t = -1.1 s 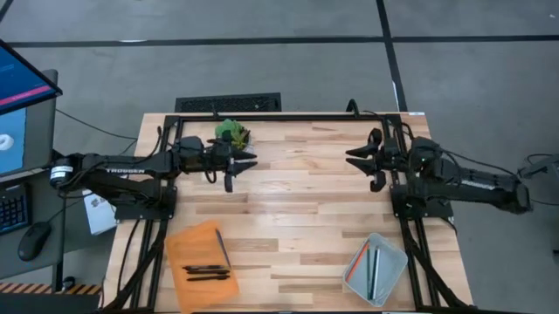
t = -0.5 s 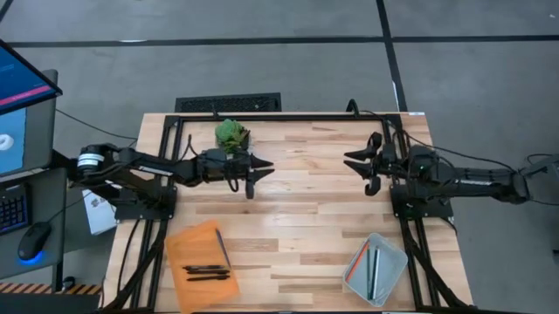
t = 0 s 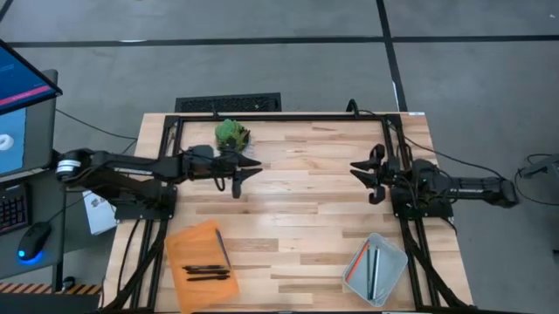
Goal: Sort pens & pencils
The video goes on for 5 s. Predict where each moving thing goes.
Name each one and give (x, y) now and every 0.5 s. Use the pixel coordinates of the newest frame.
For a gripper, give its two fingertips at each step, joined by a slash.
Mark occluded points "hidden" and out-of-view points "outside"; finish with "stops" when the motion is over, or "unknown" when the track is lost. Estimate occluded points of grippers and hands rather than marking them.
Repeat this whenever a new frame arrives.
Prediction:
robot's left gripper: (262, 164)/(263, 169) (249, 166)/(250, 171) (242, 173)/(243, 178) (236, 171)/(236, 176) (229, 170)/(230, 175) (226, 172)/(227, 177) (225, 177)/(225, 182) stops
robot's right gripper: (350, 171)/(350, 163) (350, 172)/(350, 165) (348, 175)/(348, 168) (347, 177)/(348, 170) (347, 177)/(348, 170) (347, 177)/(348, 170) (347, 177)/(348, 170) (347, 177)/(347, 171) stops

